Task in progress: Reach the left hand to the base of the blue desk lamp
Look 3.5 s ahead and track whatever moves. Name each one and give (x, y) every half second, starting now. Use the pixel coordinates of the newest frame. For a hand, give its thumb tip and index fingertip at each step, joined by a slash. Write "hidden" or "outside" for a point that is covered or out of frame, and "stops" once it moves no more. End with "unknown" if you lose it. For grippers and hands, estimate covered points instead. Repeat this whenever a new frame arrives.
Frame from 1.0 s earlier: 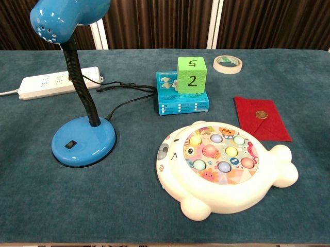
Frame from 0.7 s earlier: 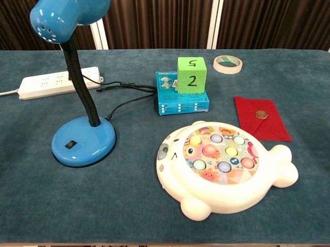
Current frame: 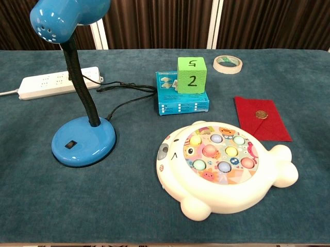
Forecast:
left robot hand: outside outside (0, 145)/(32, 119) (30, 165)/(63, 135) (38, 169)/(71, 140) (39, 171)/(73, 142) (40, 174)/(74, 143) (41, 174)/(74, 144)

